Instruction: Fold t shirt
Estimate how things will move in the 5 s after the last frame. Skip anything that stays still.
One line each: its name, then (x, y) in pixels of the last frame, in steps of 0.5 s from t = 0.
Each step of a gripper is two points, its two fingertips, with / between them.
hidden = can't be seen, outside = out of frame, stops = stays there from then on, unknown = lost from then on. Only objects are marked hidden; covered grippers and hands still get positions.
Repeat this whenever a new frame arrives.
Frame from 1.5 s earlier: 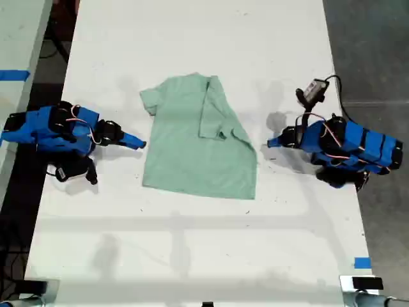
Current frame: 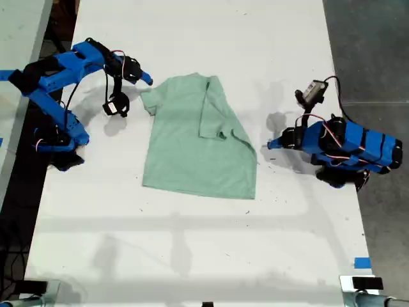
robot's left gripper: (142, 76)/(151, 77) (147, 87)/(149, 87) (175, 82)/(175, 82) (198, 85)/(201, 84) (135, 105)/(135, 105) (144, 136)/(145, 136) stops

